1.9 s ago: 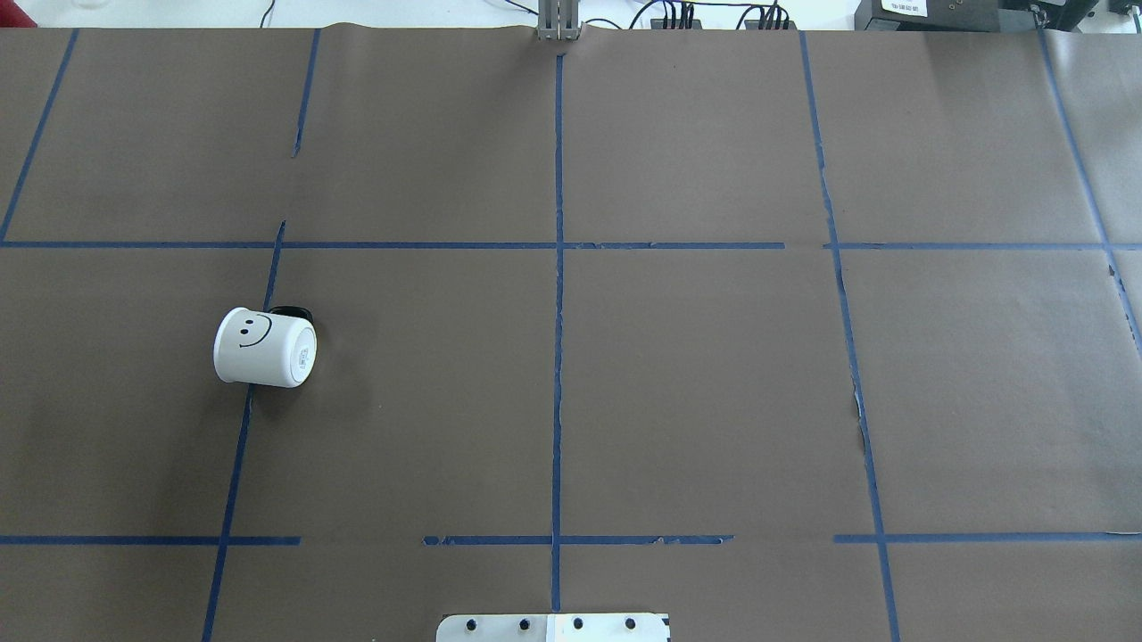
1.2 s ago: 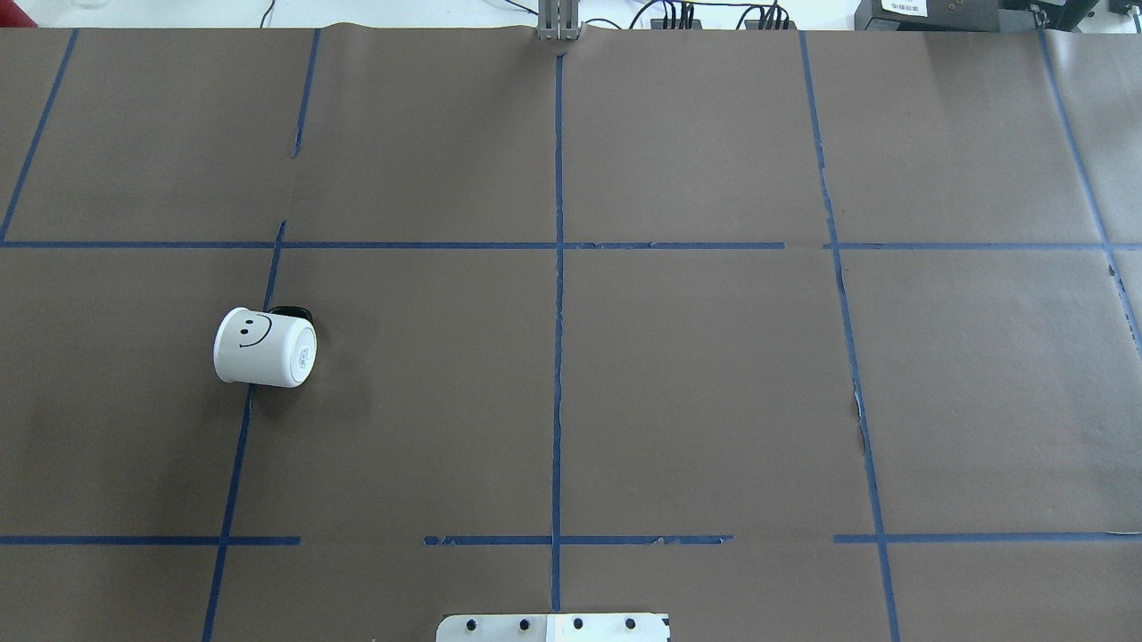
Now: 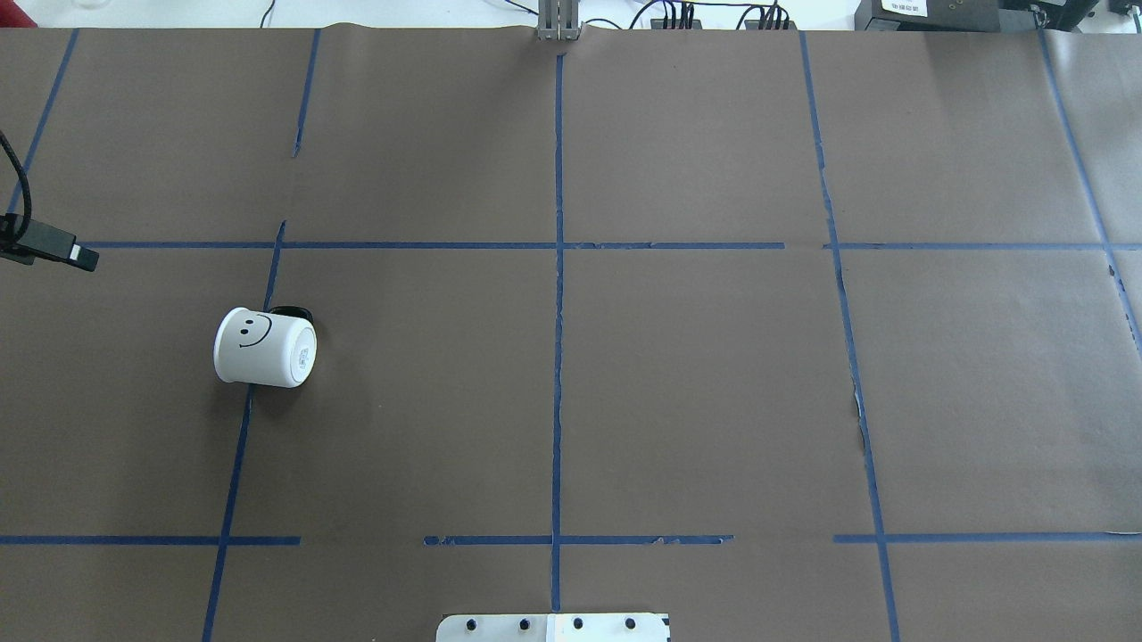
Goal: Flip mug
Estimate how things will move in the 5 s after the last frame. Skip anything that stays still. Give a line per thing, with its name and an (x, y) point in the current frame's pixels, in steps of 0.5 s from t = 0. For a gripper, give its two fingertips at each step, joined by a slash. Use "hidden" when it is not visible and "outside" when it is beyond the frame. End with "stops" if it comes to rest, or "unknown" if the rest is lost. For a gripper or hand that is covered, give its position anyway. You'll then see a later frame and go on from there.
white smiley mug with black handle: (266, 348) (266, 348) (266, 348) (266, 348) (266, 348) (266, 348) (270, 349) (289, 353) (327, 361) (362, 355) (441, 341)
robot's left gripper: (27, 253)/(85, 260) (77, 269)/(131, 271) (175, 284)/(220, 276) (203, 316)/(234, 313) (213, 334)/(238, 330) (234, 334)/(259, 328) (262, 345)/(283, 339) (294, 363)/(297, 361) (328, 360)/(330, 359) (391, 337)/(395, 335) (475, 309)/(480, 306)

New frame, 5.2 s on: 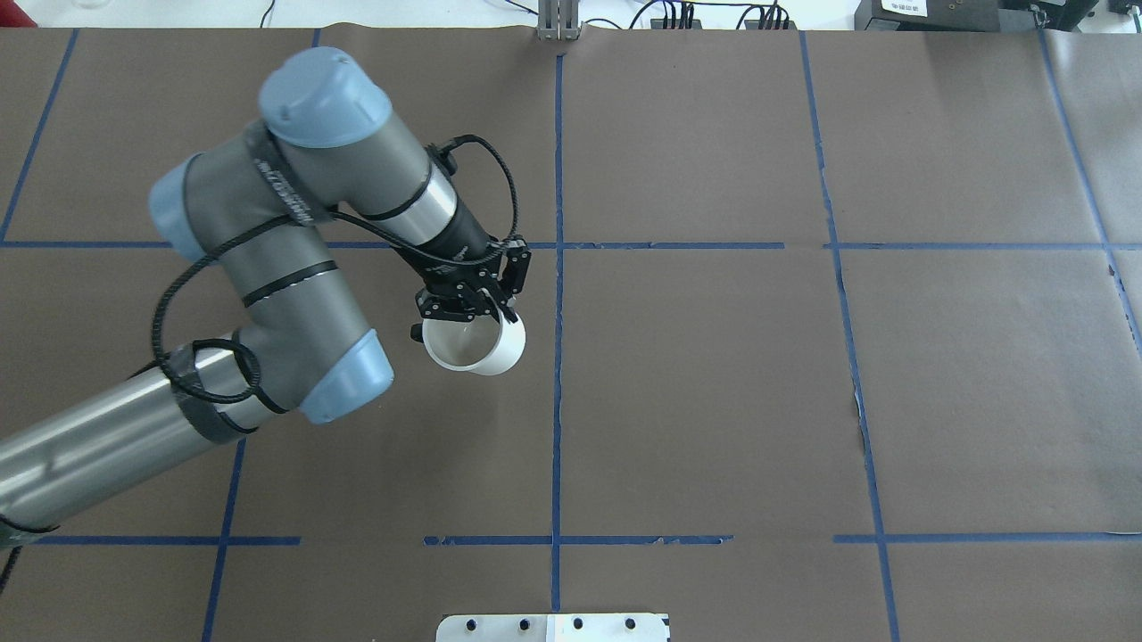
white smiley mug with black handle: (473, 335) (525, 363) (544, 385) stops
robot's left gripper: (506, 320)/(511, 317) (562, 357)/(567, 355) (575, 379)/(580, 377) (569, 375)/(582, 369) (542, 363)/(609, 333) (398, 283)/(474, 264) (127, 195)/(204, 207) outside outside outside outside

